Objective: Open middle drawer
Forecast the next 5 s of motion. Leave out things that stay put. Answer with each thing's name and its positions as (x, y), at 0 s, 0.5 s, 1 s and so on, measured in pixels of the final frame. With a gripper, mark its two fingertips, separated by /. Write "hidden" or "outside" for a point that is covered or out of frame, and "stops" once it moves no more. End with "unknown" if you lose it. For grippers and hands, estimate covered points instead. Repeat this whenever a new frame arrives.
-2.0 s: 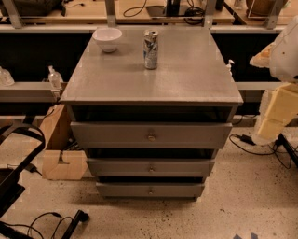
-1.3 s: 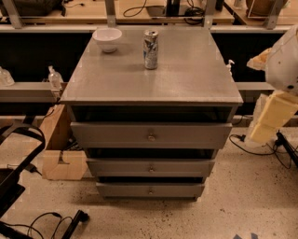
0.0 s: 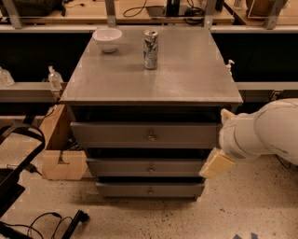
robot gripper: (223, 111)/(202, 175) (214, 119)/(195, 183) (197, 139)/(183, 201) (186, 155)/(181, 214) (184, 160)/(181, 216) (183, 161)/(180, 215) (182, 163)/(178, 215) (180, 162)/(180, 210) (177, 158)/(182, 203) (175, 155)/(183, 197) (175, 156)/(182, 193)

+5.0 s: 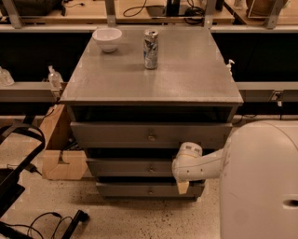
robot gripper: (175, 156)/(182, 193) (176, 160)/(179, 184) (176, 162)/(178, 172) (176, 163)/(178, 170) (176, 163)/(178, 170) (176, 163)/(178, 170) (176, 163)/(178, 170) (176, 163)/(178, 170) stops

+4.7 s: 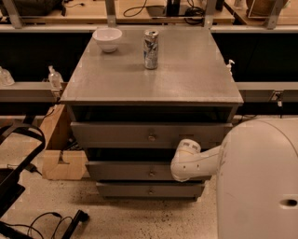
grey drawer with round knob: (151, 167) (151, 168) (151, 169) (151, 169) (151, 169) (151, 169) (151, 169) (151, 171) (151, 173) (151, 175) (151, 176)
robot gripper: (176, 165)/(178, 171) (176, 166)/(178, 173) (176, 168)/(178, 174) (177, 169)/(179, 176) (177, 169)/(179, 176) (177, 170)/(179, 177) (177, 170)/(179, 177) (178, 174)/(179, 180) (178, 177)/(180, 184) (179, 181)/(181, 188) (179, 184)/(181, 190)

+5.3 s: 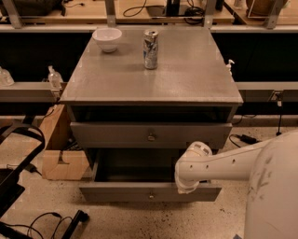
robot gripper: (179, 186)/(181, 192) (179, 188)/(181, 195) (180, 190)/(181, 197) (179, 191)/(180, 198) (179, 192)/(180, 199) (179, 193)/(180, 200) (179, 193)/(180, 201) (177, 191)/(181, 204) (173, 184)/(185, 215) (172, 177)/(187, 220) (172, 180)/(186, 220)

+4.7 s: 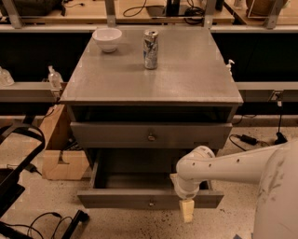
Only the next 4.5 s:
robot gripper: (171, 175)/(188, 221) (173, 182)/(185, 219) (175, 189)/(183, 217) (175, 191)/(182, 215) (175, 191)/(182, 215) (175, 191)/(182, 215) (175, 191)/(182, 215) (175, 192)/(182, 216) stops

